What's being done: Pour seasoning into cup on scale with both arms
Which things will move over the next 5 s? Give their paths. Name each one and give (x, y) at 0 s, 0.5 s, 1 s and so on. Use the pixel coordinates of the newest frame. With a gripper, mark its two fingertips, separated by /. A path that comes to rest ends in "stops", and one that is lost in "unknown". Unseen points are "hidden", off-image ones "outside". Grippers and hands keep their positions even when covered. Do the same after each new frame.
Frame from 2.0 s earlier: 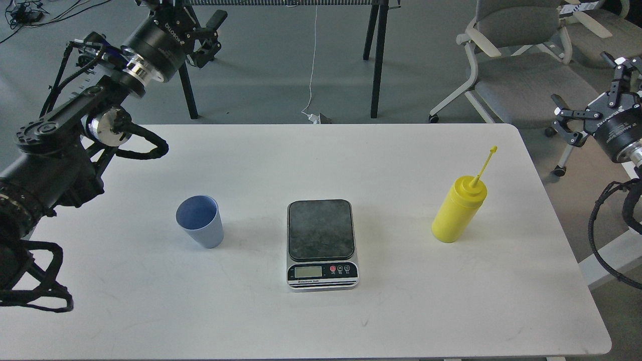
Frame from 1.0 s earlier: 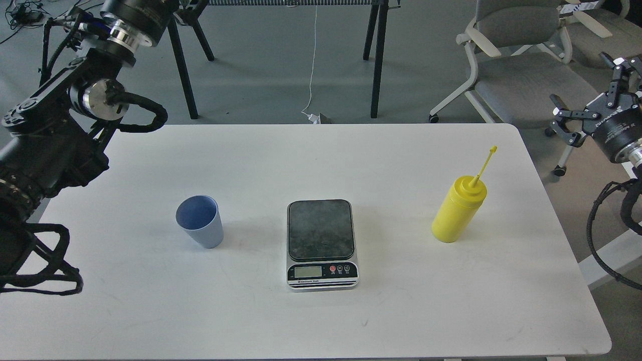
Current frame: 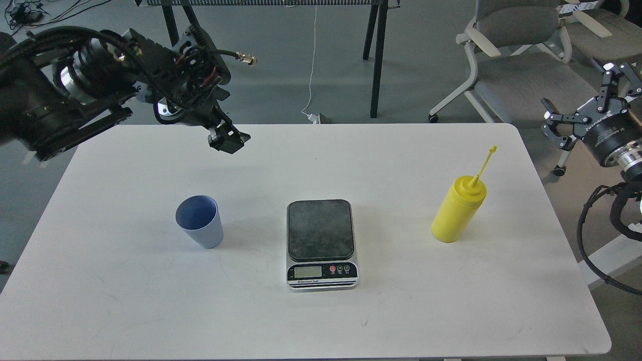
blue plastic cup: (201, 221) (201, 221) (201, 221) (200, 221) (197, 221) (193, 217) (193, 217) (194, 215) (194, 206) (196, 198) (273, 176)
robot's left gripper: (253, 125)/(232, 86) (214, 186)/(202, 148) (198, 211)/(186, 174) (194, 218)/(181, 182) (190, 209)/(182, 188) (187, 203)/(186, 200) (187, 202)/(187, 202) (187, 200)/(187, 200) (189, 195)/(189, 195) (191, 189)/(191, 189) (252, 152)/(251, 151)
robot's right gripper: (595, 58)/(549, 95) (597, 66)/(551, 102) (598, 69)/(552, 105) (600, 72)/(554, 108) (602, 72)/(556, 107) (603, 76)/(558, 111) (606, 82)/(560, 117) stops

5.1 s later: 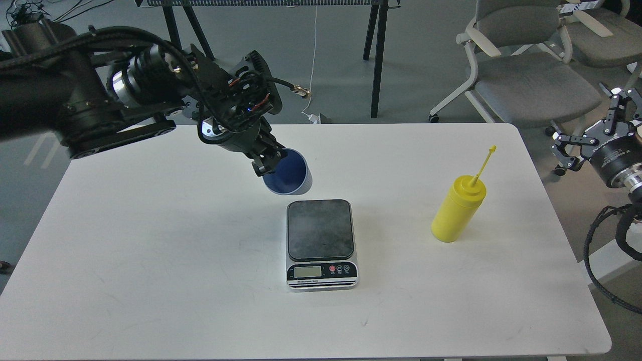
blue plastic cup: (287, 172) (308, 192) (319, 210) (317, 221) (315, 221) (317, 219) (324, 212) stops
robot's left gripper: (270, 155)/(270, 155) (316, 182)/(316, 181) (319, 196)/(318, 195) (315, 207)/(315, 205) (313, 206)/(313, 202) (312, 208)/(311, 202) (317, 195)/(313, 175) (351, 106)/(331, 87) (332, 19)/(306, 19) (337, 11)/(312, 15) (330, 34)/(306, 37)
robot's right gripper: (603, 84)/(558, 118) (608, 85)/(562, 119) (612, 88)/(566, 121) (615, 90)/(568, 123) (622, 96)/(574, 128) (623, 97)/(575, 129) (623, 99)/(576, 131) outside/(598, 111) (639, 49)/(594, 91) (628, 10)/(582, 57) outside

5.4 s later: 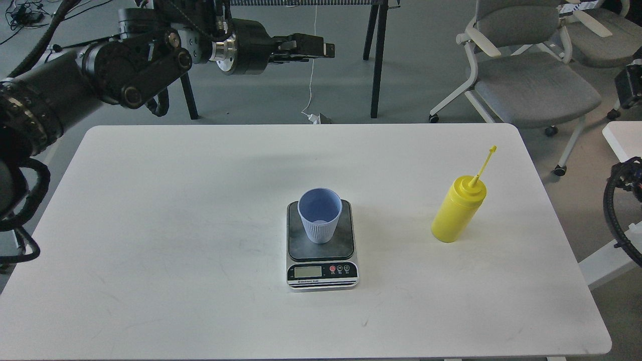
yellow squeeze bottle: (459, 209) (459, 209) (459, 209) (459, 209) (459, 209) (459, 209) (459, 209) (461, 205) (464, 184) (545, 36) (454, 40)
robot's left gripper: (333, 54)/(309, 57) (331, 62)/(307, 66) (328, 71)/(304, 74) (325, 77)/(302, 80) (320, 78)/(297, 82) (321, 80)/(298, 83) (315, 87)/(292, 91) (312, 89)/(290, 94) (311, 93)/(289, 97) stops
robot's right gripper: outside (623, 162)/(570, 158) (566, 207)/(518, 209) (513, 215)/(469, 221) (497, 220)/(454, 226) (491, 211)/(449, 218) (489, 208)/(448, 215) (487, 194)/(446, 201) (449, 186)/(445, 187) outside outside

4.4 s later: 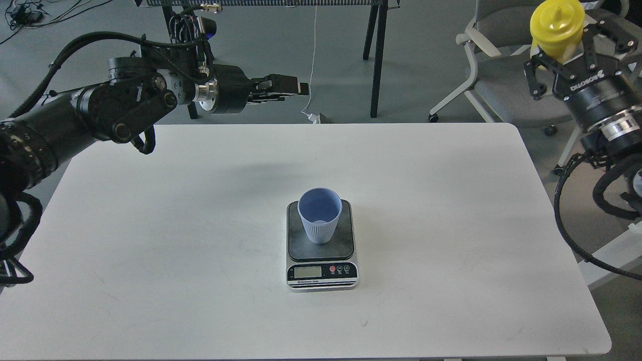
yellow squeeze bottle: (555, 36) (464, 40) (385, 52) (343, 100) (324, 125) (322, 133) (341, 51) hidden (612, 112) (525, 158) (469, 191)
robot's left gripper: (308, 92)/(286, 97) (307, 92)/(285, 96) (306, 92)/(284, 97) (302, 96)/(280, 101) (302, 98)/(280, 103) (301, 102)/(279, 107) (289, 102)/(267, 108) (263, 98)/(242, 105) (261, 110)/(240, 116) (264, 114)/(242, 120) (265, 117)/(244, 123)
robot's right gripper: (557, 4)/(551, 9) outside (369, 57)/(373, 59) (326, 108)/(330, 110) (314, 130)/(318, 131) (312, 137)/(316, 138) (330, 49)/(334, 51) outside (637, 76)/(629, 77) (516, 155)/(511, 156) (462, 179)/(458, 181)

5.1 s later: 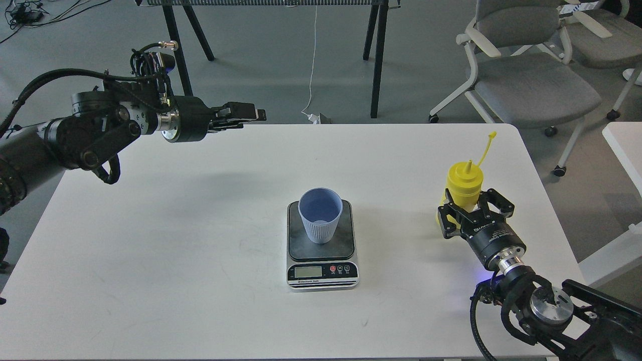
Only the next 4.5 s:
yellow squeeze bottle: (460, 197) (458, 204) (460, 207) (466, 216) stops
robot's left gripper: (265, 118)/(244, 124) (264, 120)/(243, 126) (264, 120)/(243, 127) (264, 124)/(243, 130) (264, 124)/(243, 131) (265, 125)/(243, 131) (267, 127)/(246, 133) (266, 100)/(246, 110) (269, 53)/(253, 71) (227, 27)/(216, 51)
robot's right gripper: (459, 184)/(454, 186) (459, 191)/(446, 196) (468, 192)/(442, 202) (481, 198)/(445, 210) (488, 203)/(451, 216) (494, 220)/(456, 233) (521, 243)/(480, 258) outside/(625, 243) outside (641, 5)/(584, 47)

